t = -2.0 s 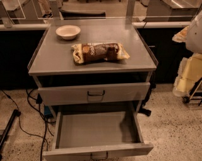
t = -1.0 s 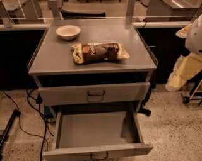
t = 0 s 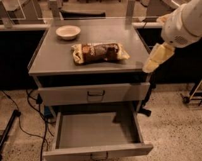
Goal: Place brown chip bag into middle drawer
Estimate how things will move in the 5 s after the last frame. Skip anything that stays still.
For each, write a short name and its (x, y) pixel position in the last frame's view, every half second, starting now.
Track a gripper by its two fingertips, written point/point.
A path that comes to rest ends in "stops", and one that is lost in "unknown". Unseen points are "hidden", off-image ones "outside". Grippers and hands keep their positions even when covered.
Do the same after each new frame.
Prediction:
robot gripper with yellow fingers: (146, 70)/(157, 20) (136, 66)/(146, 18) (131, 64)/(138, 18) (128, 64)/(135, 21) (124, 65)/(133, 25) (118, 63)/(127, 25) (112, 62)/(122, 27) (108, 60)/(114, 33) (104, 60)/(109, 38) (102, 61)/(105, 42) (102, 59)/(104, 45)

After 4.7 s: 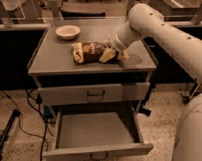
brown chip bag: (99, 53) (100, 52) (101, 51) (104, 55) (106, 57) (107, 61) (111, 69) (113, 85) (111, 98) (111, 100) (110, 105)
robot gripper with yellow fingers: (101, 61)/(104, 44) (102, 57)/(104, 46) (104, 54)/(105, 47) (108, 56)/(110, 49) (110, 59)/(112, 51) (112, 63)/(114, 55) (116, 72)/(118, 63) (117, 87)/(119, 79) (115, 101)/(117, 94) (115, 102)/(117, 95) (114, 107)/(116, 100)

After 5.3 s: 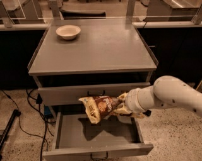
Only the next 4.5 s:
brown chip bag: (110, 109) (108, 114) (107, 120) (106, 124) (106, 125) (103, 124) (101, 122) (98, 122) (96, 123) (96, 124)
robot gripper with yellow fingers: (113, 111)/(115, 104) (111, 117)/(113, 110) (110, 122)/(112, 116) (109, 126)/(111, 120) (109, 128)/(110, 121) (106, 127)/(108, 120) (104, 125)/(105, 119) (101, 125)/(103, 118) (101, 125)/(101, 117) (100, 125)/(101, 116)

